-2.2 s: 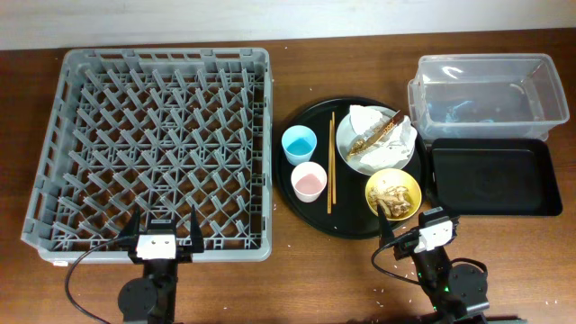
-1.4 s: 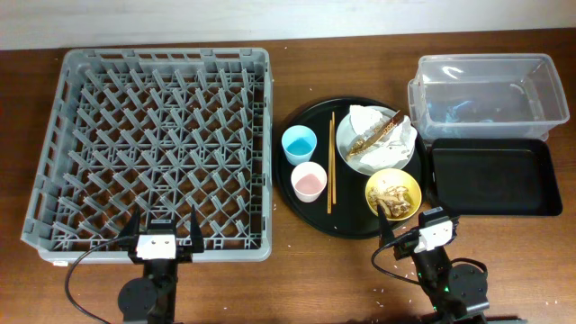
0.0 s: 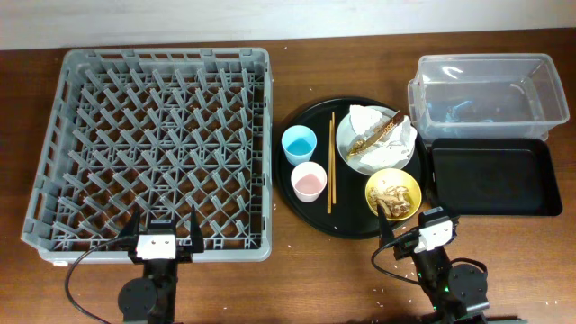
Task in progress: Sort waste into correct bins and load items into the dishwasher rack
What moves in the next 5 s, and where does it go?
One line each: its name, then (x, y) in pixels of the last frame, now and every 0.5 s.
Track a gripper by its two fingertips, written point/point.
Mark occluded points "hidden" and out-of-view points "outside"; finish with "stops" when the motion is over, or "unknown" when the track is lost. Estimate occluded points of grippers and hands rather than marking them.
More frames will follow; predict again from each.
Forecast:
gold wrapper: (375, 135) (375, 135) (375, 135) (375, 135) (375, 135) (375, 135) (374, 138) (372, 140) (411, 115) (463, 87) (459, 91)
crumpled white napkin: (383, 138) (383, 138) (383, 138) (383, 138) (383, 138) (383, 138) (381, 136) (380, 134) (419, 111) (478, 100) (474, 114)
robot's left gripper: (139, 207)/(190, 206) (139, 207)/(190, 206) (139, 207)/(190, 206) (139, 206)/(190, 206) (121, 184)/(180, 185) (125, 117)/(181, 122) (149, 123)/(196, 127) stops
robot's right gripper: (380, 206)/(425, 191) (380, 206)/(425, 191) (380, 206)/(425, 191) (380, 205)/(426, 191) (399, 190)/(453, 174) (376, 127)/(426, 110) (359, 131)/(395, 148) (371, 141)/(377, 145) (402, 77)/(402, 77) (480, 64)/(495, 78) (420, 107)/(453, 122)

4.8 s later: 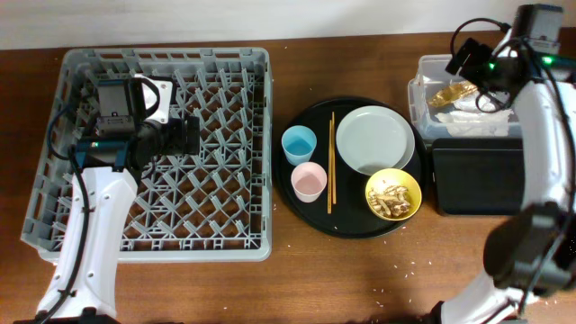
yellow bowl: (393, 194) (393, 194) (393, 194) (417, 178) (459, 154) (479, 152) (499, 149) (484, 151) (415, 169) (388, 188) (380, 196)
food scraps: (391, 199) (391, 199) (391, 199) (419, 184) (462, 166) (475, 176) (488, 186) stops
robot's right gripper: (449, 64)/(486, 87) (350, 183)/(375, 182) (365, 203)/(367, 202) (373, 171)/(373, 171) (455, 139)/(455, 140) (493, 140)/(493, 140) (516, 135)/(516, 136) (517, 134)/(517, 134) (392, 166)/(392, 166) (361, 185)/(362, 185) (333, 172)/(359, 175)

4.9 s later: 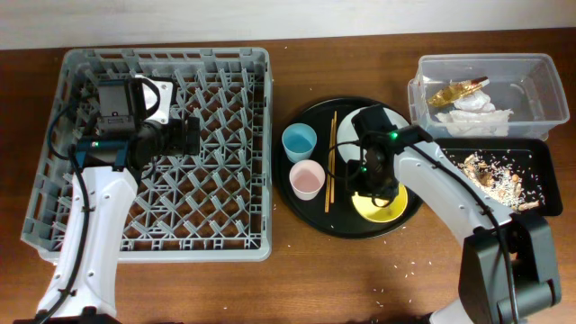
pink cup: (307, 180) (307, 180) (311, 181) (279, 145) (257, 126) (256, 130) (254, 124) (226, 172) (216, 202) stops
blue cup: (299, 143) (299, 143) (299, 143) (299, 143) (299, 143) (299, 143) (299, 143) (299, 143) (299, 143) (300, 140) (297, 111)
robot's left gripper: (151, 125)/(197, 129) (174, 129)/(216, 134) (186, 129)/(225, 133) (255, 131)/(257, 130) (268, 136)/(267, 135) (259, 131)/(257, 130) (255, 127)/(256, 126) (210, 165)/(239, 166) (199, 193)/(229, 191) (181, 148)/(219, 139) (229, 121)/(263, 115)
robot's right gripper: (346, 190)/(368, 192) (313, 167)/(331, 168) (329, 179)/(329, 179) (313, 115)/(313, 115) (275, 129)/(276, 129) (274, 134)/(274, 134) (284, 129)/(302, 137) (377, 120)/(418, 128) (377, 122)/(417, 128) (303, 129)/(323, 134) (330, 93)/(331, 93)

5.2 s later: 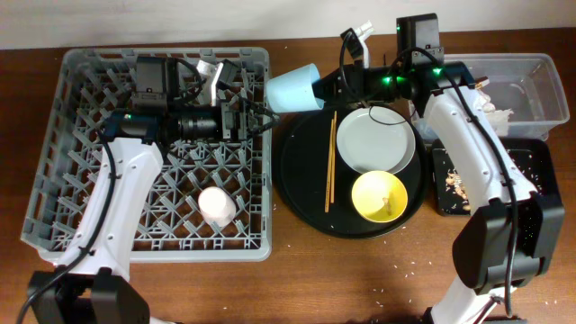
yellow bowl: (380, 196) (380, 196) (380, 196) (380, 196) (380, 196) (380, 196) (380, 196) (380, 196) (378, 198) (359, 181) (245, 62)
blue cup: (294, 90) (283, 97) (271, 105) (266, 105) (261, 105) (221, 135) (220, 156) stops
robot's left gripper: (255, 121)/(278, 119) (268, 117)/(277, 118) (269, 116)/(277, 118) (256, 110)/(263, 111) (250, 107)/(259, 107) (181, 138)/(209, 136) (199, 158)/(232, 161) (290, 127)/(322, 137) (352, 179)/(367, 187) (355, 190)/(355, 190) (204, 49)/(204, 49)
robot's right gripper: (311, 91)/(311, 91) (274, 110)/(274, 110) (283, 105)/(283, 105) (276, 101)/(277, 101) (293, 94)/(313, 101) (342, 101)/(371, 111) (346, 108)/(377, 118) (424, 95)/(464, 111) (442, 102)/(483, 120) stops

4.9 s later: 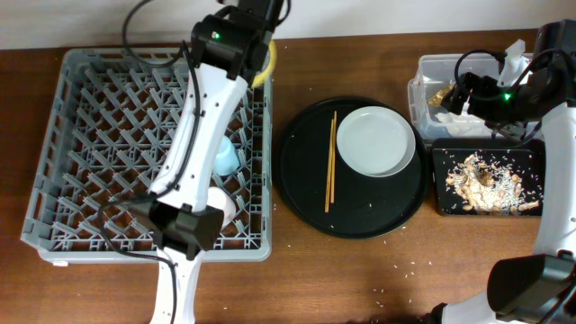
yellow bowl: (250, 61) (214, 67) (225, 70) (236, 78) (248, 103) stops
light grey plate: (375, 140) (375, 140) (375, 140) (375, 140) (375, 140) (375, 140) (375, 140) (370, 145) (365, 146) (364, 146) (326, 132)
wooden chopstick: (334, 158) (334, 158) (334, 158) (334, 158) (334, 158) (334, 158) (334, 158) (324, 157) (318, 157) stops
wooden chopstick: (329, 166) (329, 166) (329, 166) (329, 166) (329, 166) (329, 166) (329, 166) (320, 166) (304, 165) (303, 163) (302, 159)
robot's left gripper: (223, 53)/(223, 53) (199, 64)/(199, 64) (209, 69)/(209, 69) (232, 77)/(245, 83) (312, 99)/(343, 105) (346, 148)/(363, 151) (340, 150)/(356, 153) (343, 156)/(353, 158) (325, 139)/(346, 142) (332, 149)/(334, 150) (291, 83)/(291, 83)

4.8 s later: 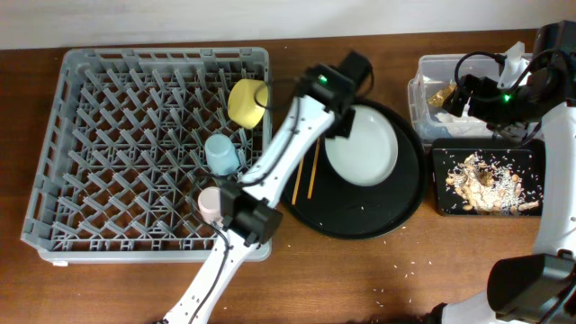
light grey plate: (361, 146) (275, 110) (200, 80) stops
wooden chopstick: (317, 153) (317, 153) (317, 153) (319, 153) (323, 154) (323, 150) (302, 126) (259, 148) (244, 174) (251, 184) hidden
robot's left gripper: (329, 132)/(329, 132) (156, 37)/(156, 37) (159, 58)/(160, 58) (216, 54)/(242, 62) (312, 141)/(328, 148) (316, 160)/(328, 165) (312, 148)/(312, 148) (230, 130)/(230, 130) (248, 183)/(248, 183) (252, 145)/(272, 146) (292, 153)/(308, 159)

